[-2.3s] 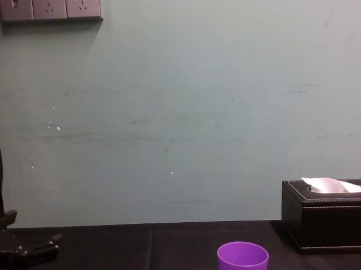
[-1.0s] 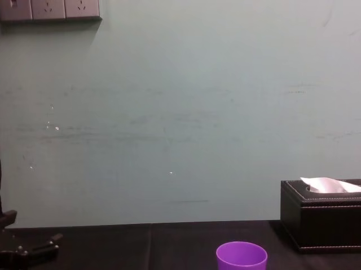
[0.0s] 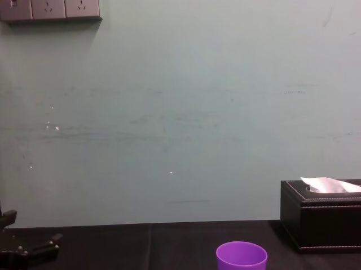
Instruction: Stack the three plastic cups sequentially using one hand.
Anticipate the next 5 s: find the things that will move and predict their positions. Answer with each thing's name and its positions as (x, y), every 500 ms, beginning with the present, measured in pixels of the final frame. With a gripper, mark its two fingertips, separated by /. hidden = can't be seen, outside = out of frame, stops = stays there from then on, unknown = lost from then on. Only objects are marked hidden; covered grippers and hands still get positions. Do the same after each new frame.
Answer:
lime green plastic cup: hidden hidden hidden hidden (358, 238) (319, 214) (282, 209) (254, 210) (247, 215) (243, 218) (243, 222)
right gripper: outside outside outside outside (344, 228)/(360, 208) (302, 205)/(331, 187) (264, 201)/(296, 184) (235, 204)/(267, 187) (228, 209)/(259, 191) (223, 213)/(254, 194) (224, 218)/(254, 199)

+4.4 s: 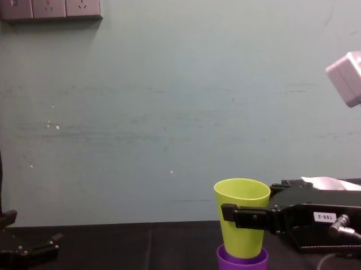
lime green plastic cup: (243, 217) (243, 221) (243, 225) (243, 229) (242, 250) (242, 267) stops
right gripper: (223, 212)/(254, 194) (224, 217)/(254, 198) (224, 222)/(254, 202) (224, 227)/(254, 206) (222, 229)/(254, 205) (223, 228)/(256, 202) (237, 215)/(270, 191) (265, 212)/(295, 185) (295, 243)/(320, 219) (319, 268)/(343, 267) outside

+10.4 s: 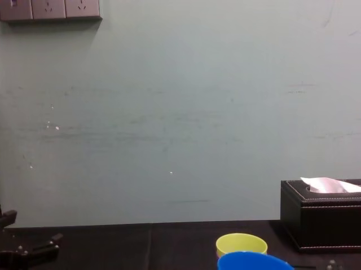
blue plastic cup: (252, 269) (257, 269) (258, 253) (251, 240) (250, 235) (253, 228) (257, 214) (254, 208) (248, 208) (246, 213) (245, 228)
right gripper: (235, 269)/(271, 269) (239, 269)/(275, 249) (240, 254)/(276, 225) (233, 242)/(269, 215) (232, 237)/(266, 211) (236, 230)/(268, 206) (240, 213)/(271, 192) (237, 207)/(267, 188) (232, 207)/(260, 188) (230, 213)/(258, 192) (229, 217)/(256, 195)

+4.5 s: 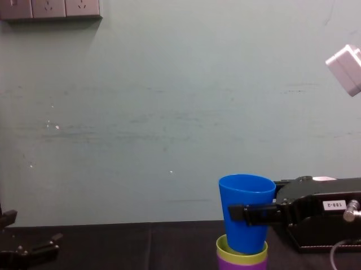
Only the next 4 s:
blue plastic cup: (246, 213) (245, 228) (243, 244) (242, 260) stops
right gripper: (230, 213)/(258, 192) (229, 217)/(256, 195) (228, 221)/(254, 198) (226, 226)/(252, 200) (247, 210)/(274, 189) (268, 194)/(295, 177) (289, 179)/(317, 165) (321, 196)/(344, 180) (340, 206)/(360, 188)

